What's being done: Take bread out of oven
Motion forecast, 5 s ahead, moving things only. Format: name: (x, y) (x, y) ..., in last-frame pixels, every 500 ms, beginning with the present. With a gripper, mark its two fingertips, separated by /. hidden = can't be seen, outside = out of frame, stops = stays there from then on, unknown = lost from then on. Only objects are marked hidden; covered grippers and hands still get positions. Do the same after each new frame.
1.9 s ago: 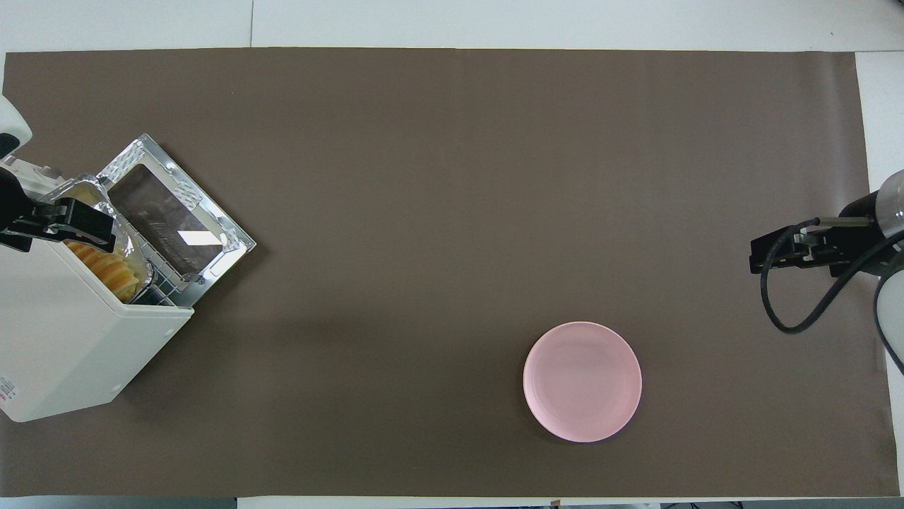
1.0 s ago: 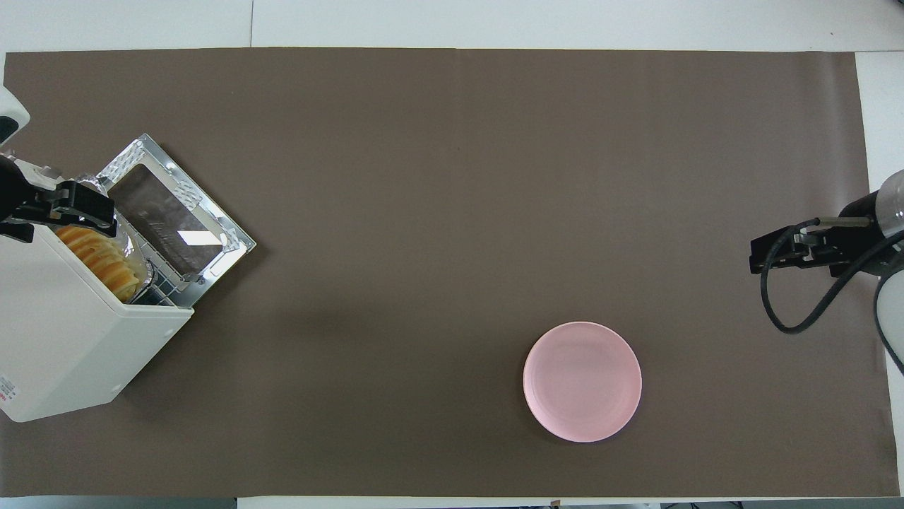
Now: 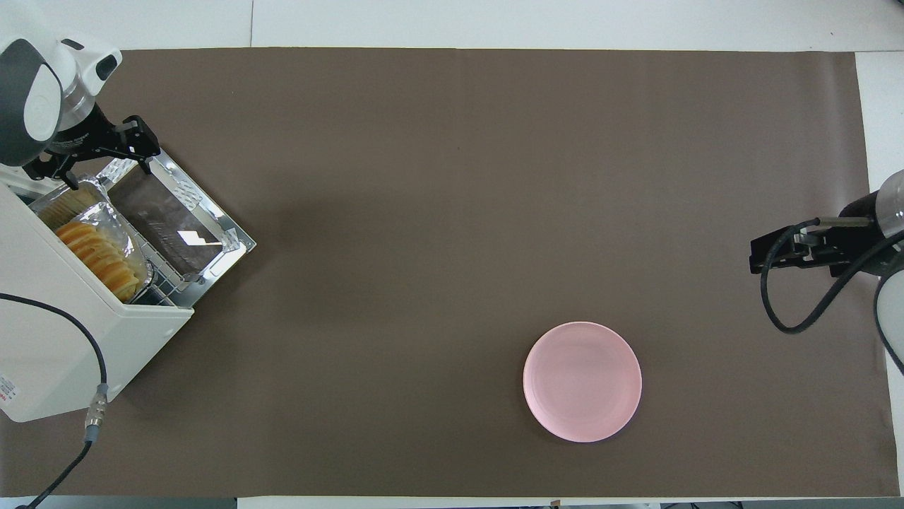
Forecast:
foil tray: (93, 247) (93, 247) (93, 247) (128, 241) (239, 231) (351, 257) (370, 254) stops
golden ridged bread: (97, 260) (97, 260) (97, 260) (134, 245) (243, 227) (354, 255) (369, 257) stops
robot's left gripper: (141, 165)/(73, 180) (163, 193)/(103, 208) (149, 216)/(122, 224) (140, 210)/(139, 211) (280, 194)/(279, 194) (392, 229)/(391, 229) (410, 226)/(379, 227) (294, 180)/(229, 191) (122, 212)/(45, 222) (109, 240)/(32, 248) (102, 262)/(24, 268)
robot's right gripper: (831, 268)/(756, 265) (831, 268)/(756, 265) (831, 268)/(756, 265) (831, 268)/(756, 265) (831, 268)/(756, 265) (831, 268)/(756, 265) (831, 268)/(756, 265) (831, 268)/(756, 265) (750, 254)/(676, 259) (485, 258)/(426, 250) (445, 259)/(397, 242)

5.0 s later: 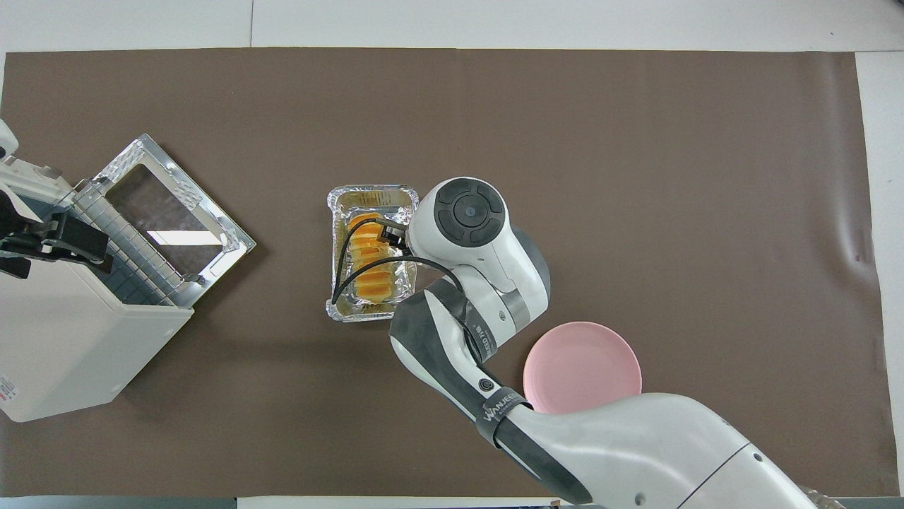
foil tray: (371, 253) (375, 253) (384, 248) (451, 222) (559, 215) (594, 233) stops
golden ridged bread: (370, 257) (372, 257) (381, 253) (449, 228) (554, 222) (583, 239) stops
robot's right gripper: (445, 259)/(398, 242) (437, 266)/(405, 253) (421, 261)/(420, 261) (473, 229)/(472, 228) (602, 215)/(601, 215) (633, 238)/(627, 237) (693, 204)/(641, 207) (793, 227)/(719, 235) (823, 243)/(748, 249) (832, 247)/(755, 252) (835, 252)/(759, 256)

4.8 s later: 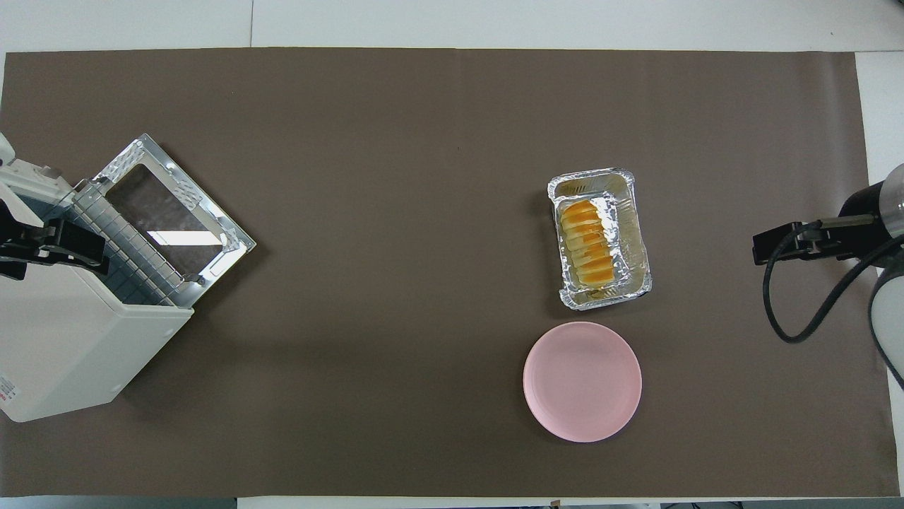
golden ridged bread: (586, 243) (586, 243) (586, 243) (586, 243) (586, 243) (587, 243) (599, 244) (604, 301) (602, 371) (589, 379) (583, 369)
robot's right gripper: (837, 251)/(760, 256) (834, 252)/(758, 256) (737, 229)/(670, 234) (635, 212)/(582, 214) (618, 238)/(574, 240) (608, 248)/(578, 249) (603, 240)/(596, 240) (611, 306)/(606, 306) (608, 391)/(603, 391) (592, 384)/(588, 384) (603, 360)/(566, 359)

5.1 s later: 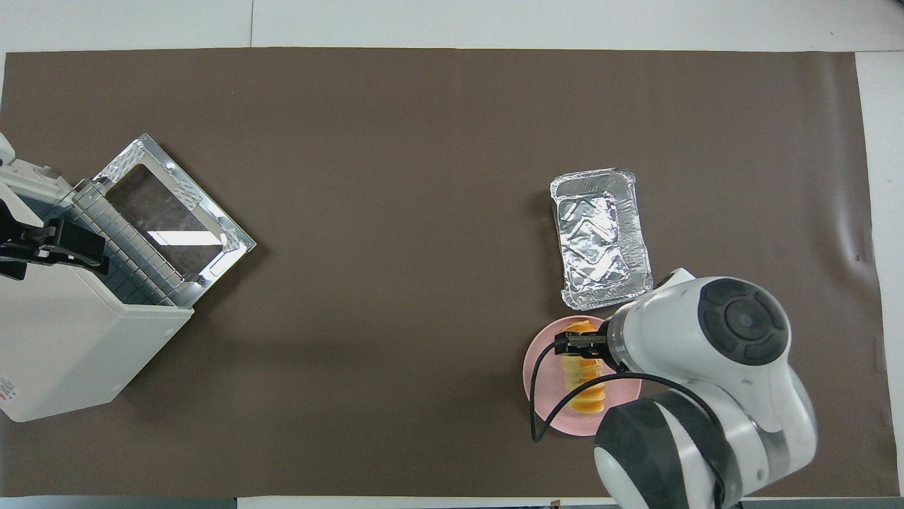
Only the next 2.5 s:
robot's right gripper: (614, 351)/(568, 349) (747, 266)/(676, 268) (822, 219)/(742, 224) (834, 226)/(755, 229) (852, 232)/(773, 232) (868, 238)/(789, 236)

